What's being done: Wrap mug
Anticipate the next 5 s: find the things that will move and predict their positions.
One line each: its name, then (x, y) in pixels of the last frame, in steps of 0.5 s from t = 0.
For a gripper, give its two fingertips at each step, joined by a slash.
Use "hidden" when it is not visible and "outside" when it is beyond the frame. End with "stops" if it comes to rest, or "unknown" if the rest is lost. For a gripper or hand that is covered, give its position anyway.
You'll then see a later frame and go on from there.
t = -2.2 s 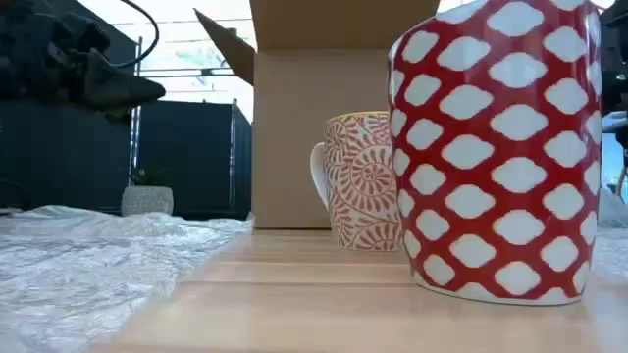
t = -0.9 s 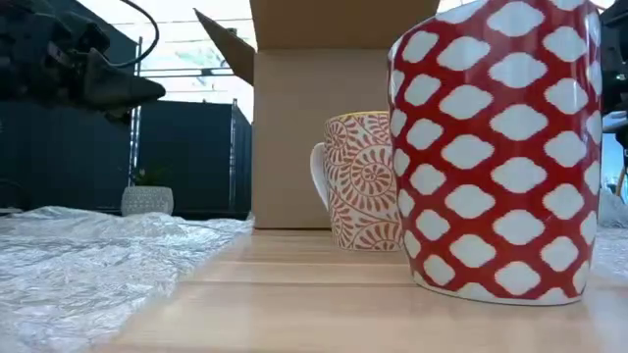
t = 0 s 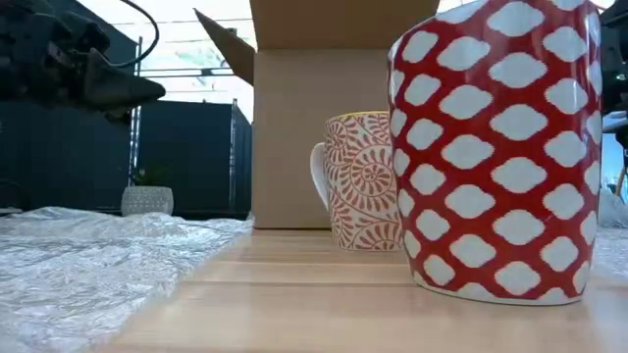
orange floral mug: (368, 180) (368, 180) (368, 180) (368, 180) (368, 180) (368, 180) (351, 164) (309, 122) (267, 81) (169, 114) (57, 165)
left gripper: (165, 92)/(160, 88) (165, 90)/(161, 86) outside outside outside (357, 69)/(368, 62) (344, 121)/(361, 115) (303, 111)/(316, 105) (261, 101)/(272, 94) (155, 139)/(169, 131) (33, 189)/(51, 180)

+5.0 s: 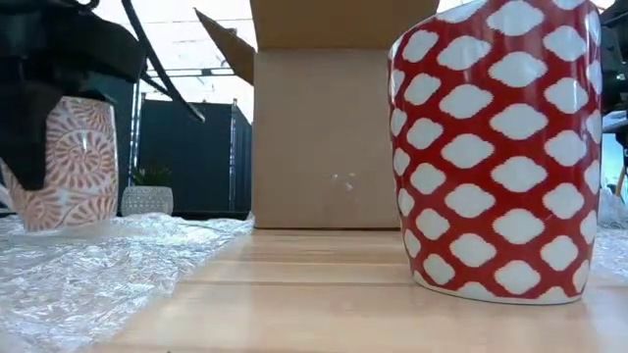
bubble wrap sheet: (93, 263) (93, 263) (93, 263) (93, 263) (93, 263) (93, 263) (92, 263) (91, 263) (89, 263) (95, 237) (105, 193)
left gripper: (33, 189)/(51, 180) (35, 199)/(53, 190) (20, 146)/(65, 139) outside outside outside outside outside outside outside outside

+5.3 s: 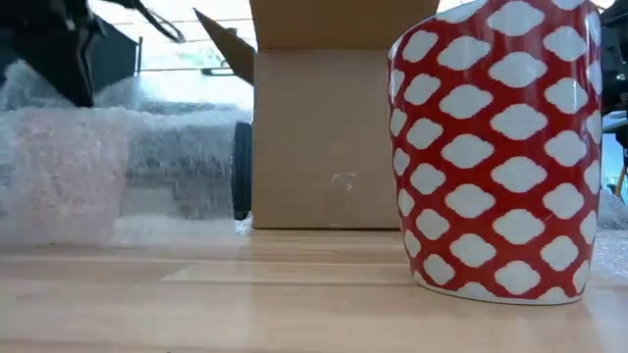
orange floral mug: (66, 173) (67, 173) (69, 173) (72, 174) (72, 174) (72, 174) (78, 174) (90, 174) (97, 175) (103, 175) (104, 176)
bubble wrap sheet: (112, 165) (117, 169) (118, 165) (120, 162) (120, 162) (120, 162) (121, 162) stops
left gripper: (84, 107)/(91, 104) (70, 141)/(78, 138) (73, 139)/(81, 136) (77, 137)/(83, 134) (77, 137)/(83, 134) (77, 138)/(84, 135) (82, 138)/(89, 135) (91, 138)/(98, 135) (96, 138)/(103, 135) stops
right gripper: (530, 94)/(535, 90) (530, 94)/(535, 90) (530, 94)/(535, 90) (529, 93)/(534, 89) (506, 75)/(511, 71) (441, 59)/(445, 55) (345, 67)/(351, 63) (234, 92)/(240, 89) (189, 108)/(198, 105) (137, 116)/(151, 114) (118, 116)/(128, 114)

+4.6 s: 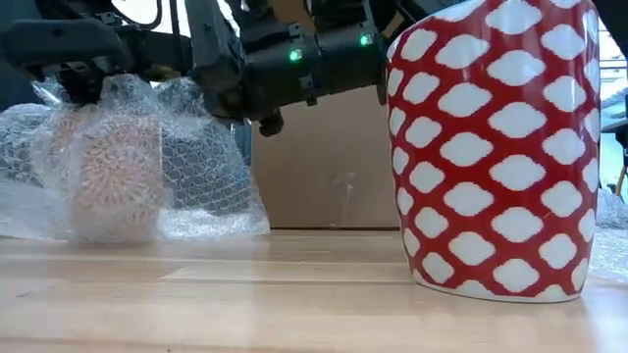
bubble wrap sheet: (126, 167) (121, 167) (115, 168) (109, 161) (102, 151) (102, 148) (109, 161) (111, 165) (110, 163) (108, 157) (100, 139)
left gripper: (101, 136)/(108, 133) (98, 133)/(105, 130) (94, 133)/(101, 130) (100, 115)/(111, 111) (114, 88)/(126, 81) (104, 66)/(111, 60) (92, 118)/(102, 113) (101, 126)/(111, 121) (98, 122)/(108, 117) (106, 95)/(126, 86) (133, 31)/(143, 26)
right gripper: (129, 118)/(143, 116) (116, 116)/(126, 114) (108, 124)/(117, 121) (106, 129)/(115, 126) (106, 129)/(115, 126) (107, 129)/(115, 126) (110, 129)/(119, 126) (106, 128)/(115, 126) (105, 124)/(114, 121) (104, 112)/(113, 109) (106, 128)/(115, 126)

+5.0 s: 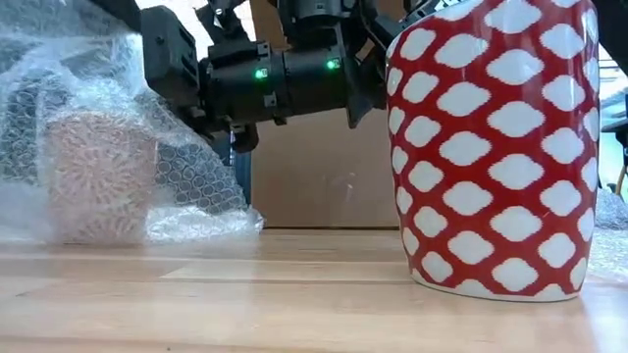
bubble wrap sheet: (100, 139) (100, 139) (101, 142) (103, 147) (107, 155) (112, 163) (115, 165) stops
left gripper: (133, 31)/(143, 26) (130, 28)/(138, 25) outside outside outside (75, 116)/(85, 111) (76, 116)/(87, 111) (78, 116)/(89, 111) (80, 115)/(91, 110) (81, 115)/(92, 110) (86, 113)/(97, 107)
right gripper: (106, 128)/(115, 126) (106, 128)/(115, 126) (106, 128)/(115, 126) (106, 128)/(115, 126) (106, 128)/(115, 126) (106, 128)/(115, 126) (114, 113)/(123, 112) (126, 88)/(136, 89) (120, 123)/(130, 120) (118, 134)/(128, 130) (118, 135)/(128, 131)

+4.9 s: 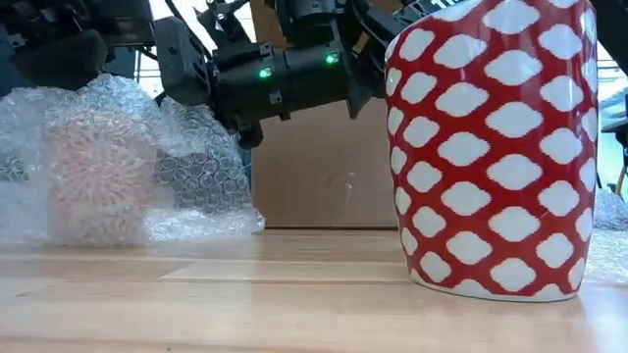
orange floral mug: (99, 176) (97, 176) (94, 176) (93, 176) (96, 178) (93, 180) (101, 176) (115, 171) (110, 171) stops
bubble wrap sheet: (119, 165) (117, 163) (114, 155) (115, 157) (103, 151) (100, 158) (109, 165) (121, 162) stops
left gripper: (83, 114)/(94, 109) (96, 108)/(110, 102) (94, 72)/(131, 56) (34, 85)/(80, 72) (21, 73)/(51, 63) (16, 92)/(39, 83) (7, 129)/(23, 122) (13, 131)/(27, 126) (33, 95)/(50, 87) (41, 98)/(59, 91) (49, 102)/(67, 94)
right gripper: (118, 134)/(128, 130) (118, 135)/(128, 131) (117, 135)/(127, 131) (117, 135)/(127, 131) (124, 175)/(133, 170) (120, 178)/(129, 173) (106, 147)/(116, 144) (94, 111)/(105, 110) (103, 118)/(113, 116) stops

